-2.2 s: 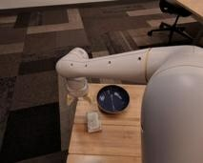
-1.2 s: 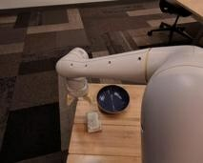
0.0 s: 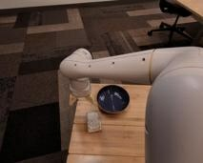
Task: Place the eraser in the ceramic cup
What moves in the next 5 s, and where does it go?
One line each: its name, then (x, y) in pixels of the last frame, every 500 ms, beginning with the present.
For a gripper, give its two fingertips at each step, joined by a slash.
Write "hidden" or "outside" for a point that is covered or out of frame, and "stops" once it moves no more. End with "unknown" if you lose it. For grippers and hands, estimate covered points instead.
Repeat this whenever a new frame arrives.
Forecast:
robot gripper: (70, 105)/(94, 104) (89, 105)/(112, 106) (100, 105)/(123, 107) (102, 105)/(125, 108) (122, 105)/(147, 111) (139, 107)/(165, 115) (152, 111)/(180, 119) (165, 116)/(194, 123) (180, 129)/(201, 136) (184, 133)/(201, 140) (186, 138)/(201, 145)

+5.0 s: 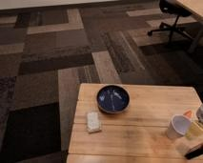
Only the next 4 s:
black eraser: (196, 151) (196, 151) (196, 151) (196, 151) (197, 152) (200, 144) (201, 129) (193, 120) (190, 122)
robot gripper: (186, 138)/(201, 145) (197, 150)/(201, 157) outside (194, 160)/(201, 146) (197, 157)/(201, 149) outside outside (193, 121)/(195, 116) (190, 123)/(193, 119)

